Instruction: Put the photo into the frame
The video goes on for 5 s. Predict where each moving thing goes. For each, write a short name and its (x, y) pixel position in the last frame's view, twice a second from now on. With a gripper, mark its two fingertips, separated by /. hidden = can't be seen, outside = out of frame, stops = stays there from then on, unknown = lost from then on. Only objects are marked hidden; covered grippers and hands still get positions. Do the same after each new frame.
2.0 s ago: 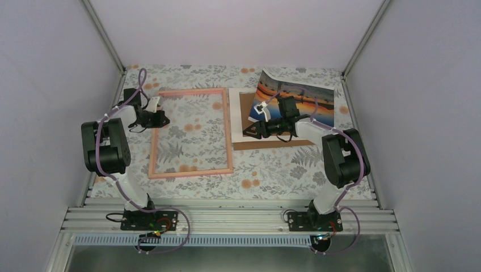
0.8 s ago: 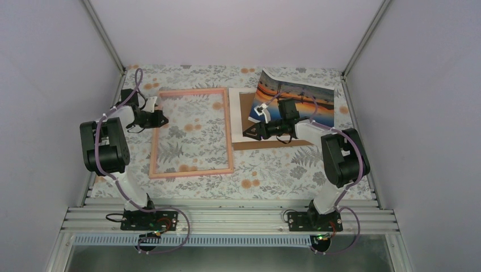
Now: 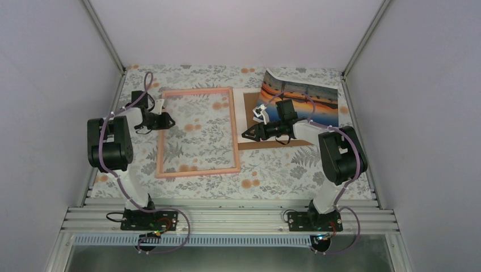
robot's left gripper: (170, 124)/(175, 123) (163, 125)/(182, 125) (161, 124)/(181, 127) (158, 117)/(180, 122) (184, 100)/(202, 112) (237, 105)/(250, 115) (253, 125)/(257, 142) (252, 131)/(253, 145) (253, 135)/(253, 142) (254, 134)/(254, 134) (258, 121)/(258, 128)
robot's right gripper: (242, 135)/(246, 133) (242, 135)/(246, 133) (242, 135)/(246, 133) (242, 134)/(247, 132) (261, 117)/(271, 112) (284, 115)/(296, 112) (286, 125)/(298, 121) (286, 128)/(297, 123) (287, 127)/(298, 123) (288, 126)/(300, 120) (290, 126)/(303, 117)

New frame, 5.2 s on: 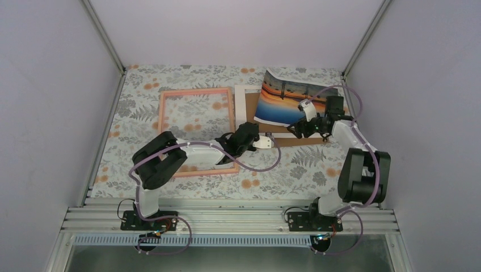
white mat border: (280, 111) (280, 111) (282, 111) (284, 112) (287, 114) (288, 115) (288, 115) (288, 116) (285, 119) (284, 126) (285, 129)
sunset photo: (297, 102) (297, 102) (298, 102) (301, 104) (304, 110) (305, 111) (305, 111) (305, 111) (302, 113) (301, 118) (301, 121)
robot's left gripper: (258, 124)/(258, 134) (256, 130)/(256, 140) (257, 128)/(257, 138) (258, 126)/(258, 135) (258, 128)/(258, 129) (255, 98)/(260, 109) (249, 101)/(260, 107) (241, 109)/(253, 112) (239, 111)/(251, 113) (234, 111)/(247, 115) (250, 135)/(255, 154)
robot's right gripper: (288, 128)/(300, 121) (279, 125)/(284, 124) (272, 133)/(274, 133) (272, 133)/(273, 133) (271, 134)/(273, 133) (271, 131)/(275, 130) (266, 122)/(272, 121) (256, 129)/(262, 128) (254, 138)/(259, 136) (256, 148)/(259, 146) (257, 151)/(260, 150)

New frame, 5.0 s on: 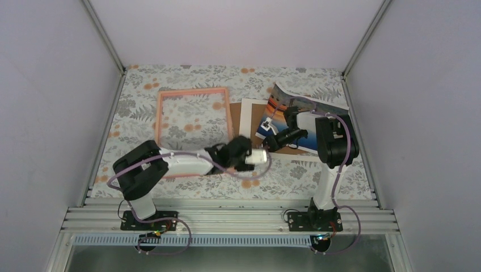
white mat border: (285, 129) (285, 129) (286, 128) (286, 128) (286, 128) (284, 130) (284, 130) (291, 128) (296, 119) (299, 105) (283, 83)
sunset photo: (301, 121) (301, 121) (303, 119) (303, 120) (302, 120) (301, 122) (301, 124) (302, 121) (300, 109) (307, 108) (309, 109)
robot's left gripper: (251, 141)/(254, 160) (253, 146)/(252, 161) (253, 144)/(252, 158) (254, 144)/(253, 158) (256, 143)/(255, 157) (256, 148)/(256, 155) (255, 151)/(255, 151) (263, 123)/(263, 124) (255, 96)/(255, 97) (249, 76)/(249, 76) (229, 72)/(229, 73)
robot's right gripper: (257, 151)/(260, 150) (258, 153)/(260, 153) (259, 160)/(260, 160) (261, 138)/(263, 137) (260, 147)/(260, 147) (259, 156)/(259, 156) (266, 129)/(271, 128) (284, 108)/(294, 99) (302, 83)/(319, 71) (309, 72)/(331, 56) (308, 72)/(332, 50)

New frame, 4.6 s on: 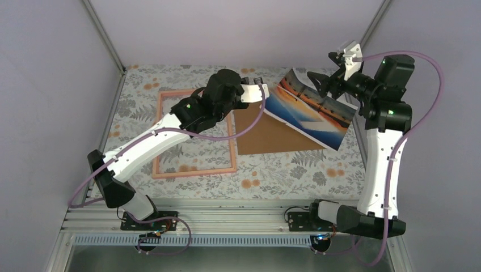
white mat border: (299, 101) (277, 76) (231, 69) (205, 103) (199, 120) (195, 126) (194, 128) stops
robot's left gripper: (246, 78)/(246, 79) (226, 74)/(226, 74) (182, 83)/(182, 83) (177, 128)/(177, 128) (173, 139)/(173, 139) (164, 146)/(164, 145) (168, 146)/(169, 145) (151, 148)/(171, 138) (142, 138)/(164, 131) (149, 137)/(162, 134) (153, 139)/(158, 138)
robot's right gripper: (309, 73)/(330, 56) (307, 76)/(331, 54) (301, 84)/(320, 73) (283, 104)/(294, 100) (274, 109)/(283, 105) (270, 111)/(279, 106) (269, 110)/(278, 106) (269, 110)/(278, 106) (267, 112)/(277, 108) (266, 114)/(275, 111) (265, 115)/(275, 112)

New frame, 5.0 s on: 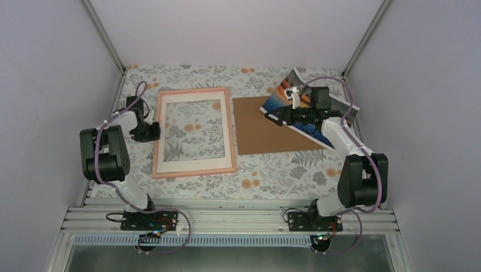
pink wooden picture frame: (194, 131) (201, 124) stops
white mat border: (194, 131) (201, 123) stops
sunset photo: (309, 109) (313, 111) (313, 112) (313, 112) (314, 112) (315, 112) (314, 107) (309, 92) (291, 94) (282, 114) (283, 115)
robot's left gripper: (155, 138)/(158, 138) (165, 127)/(167, 127) (152, 110)/(173, 112) (213, 79)/(230, 93) (262, 88)/(274, 97) (271, 102)/(280, 108) (278, 104)/(281, 106) (280, 76)/(280, 76) (253, 79)/(253, 80) (248, 88)/(248, 89) (255, 75)/(255, 94)
robot's right gripper: (265, 115)/(275, 112) (265, 116)/(275, 114) (272, 115)/(284, 111) (289, 111)/(303, 108) (303, 114)/(317, 114) (304, 114)/(318, 114) (305, 114)/(319, 114) (320, 88)/(340, 81) (323, 81)/(342, 65) (309, 86)/(314, 79) (308, 89)/(308, 88)

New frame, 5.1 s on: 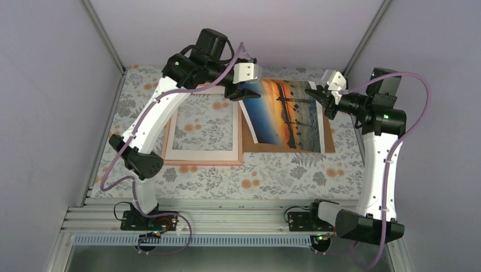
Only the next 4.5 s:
sunset photo: (283, 115) (257, 93) (226, 64) (200, 60) (199, 88) (201, 101) (201, 107) (201, 103) (202, 101) (201, 105)
robot's left gripper: (260, 77)/(259, 96) (256, 82)/(256, 82) (195, 33)/(195, 33) (181, 28)/(181, 29) (188, 110)/(188, 111) (193, 128)/(193, 128) (193, 133)/(193, 133) (195, 128)/(195, 129) (195, 119)/(195, 119) (194, 132)/(194, 133)
robot's right gripper: (306, 90)/(306, 89) (296, 106)/(306, 83) (292, 108)/(306, 86) (291, 108)/(305, 87) (291, 109)/(304, 88) (290, 111)/(303, 92) stops

